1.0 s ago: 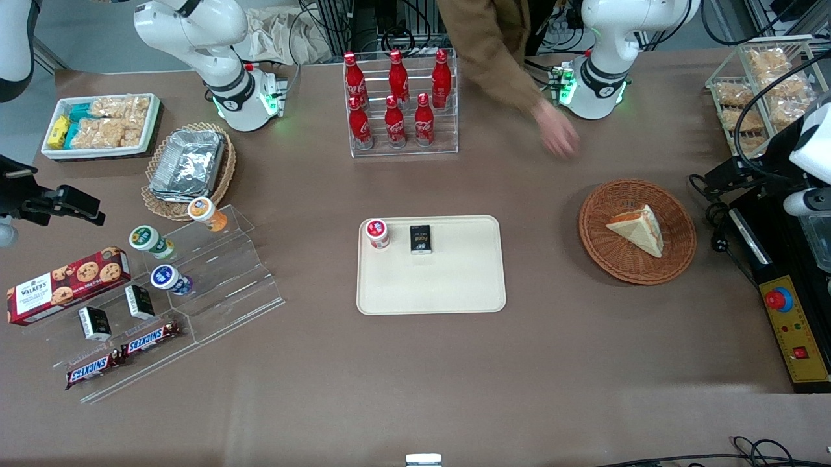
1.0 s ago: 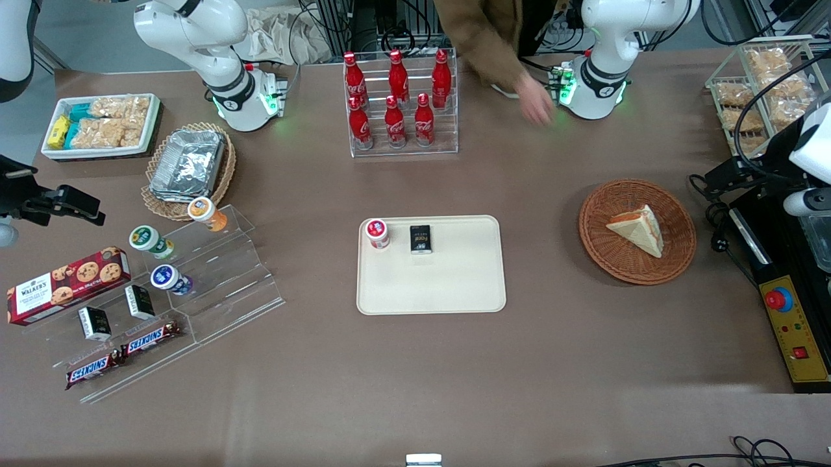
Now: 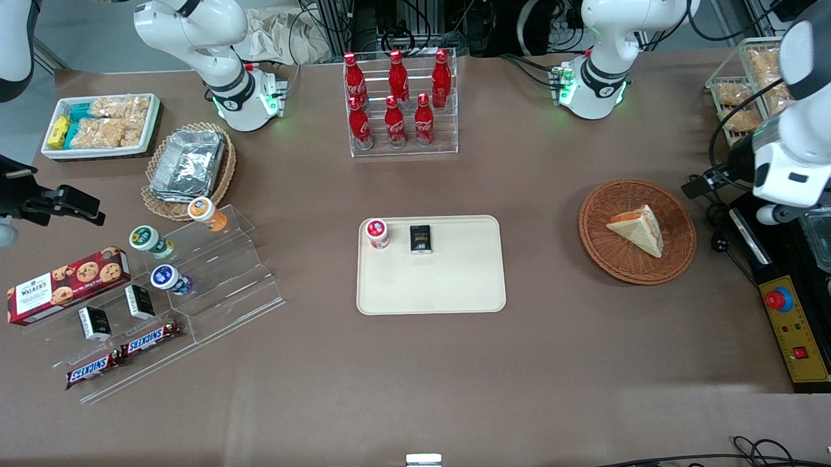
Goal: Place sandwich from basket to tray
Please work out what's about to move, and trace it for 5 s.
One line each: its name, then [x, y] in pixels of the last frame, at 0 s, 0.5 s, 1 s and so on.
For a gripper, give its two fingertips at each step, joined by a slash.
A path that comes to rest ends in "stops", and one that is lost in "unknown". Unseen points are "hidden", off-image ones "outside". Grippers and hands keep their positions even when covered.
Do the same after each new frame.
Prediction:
gripper: [687, 193]/[728, 171] [671, 200]/[700, 177] [655, 210]/[680, 188] [650, 217]/[671, 195] [647, 222]/[666, 199] [642, 225]/[660, 202] [638, 227]/[656, 204] [639, 227]/[656, 204] [632, 227]/[650, 204] [629, 231]/[646, 209] [630, 227]/[639, 219]

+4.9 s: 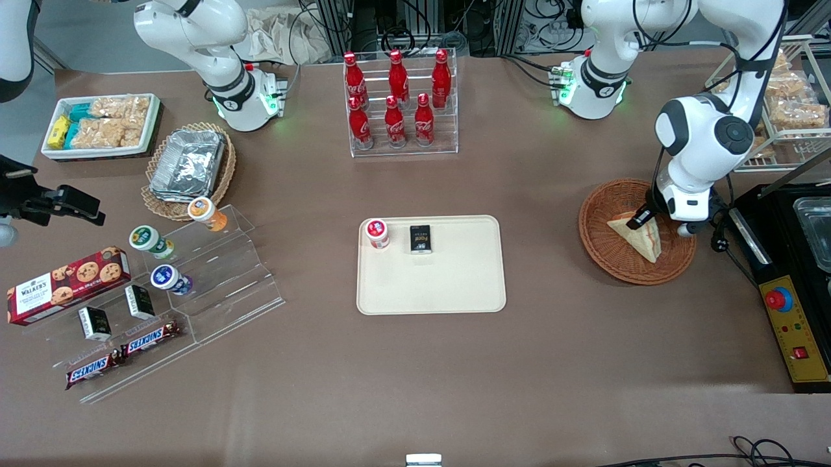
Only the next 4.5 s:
triangular sandwich: [640, 235] [642, 232] [636, 226] [566, 228] [513, 258] [501, 263] [488, 267] stops
gripper: [630, 228]/[640, 218] [634, 221]/[639, 217] [634, 208]/[642, 205] [562, 205]/[571, 204] [506, 232]/[514, 232] [482, 249]/[489, 248] [473, 253]/[495, 252] [474, 259]/[511, 250] [593, 195]/[638, 182] [691, 157]/[743, 156]

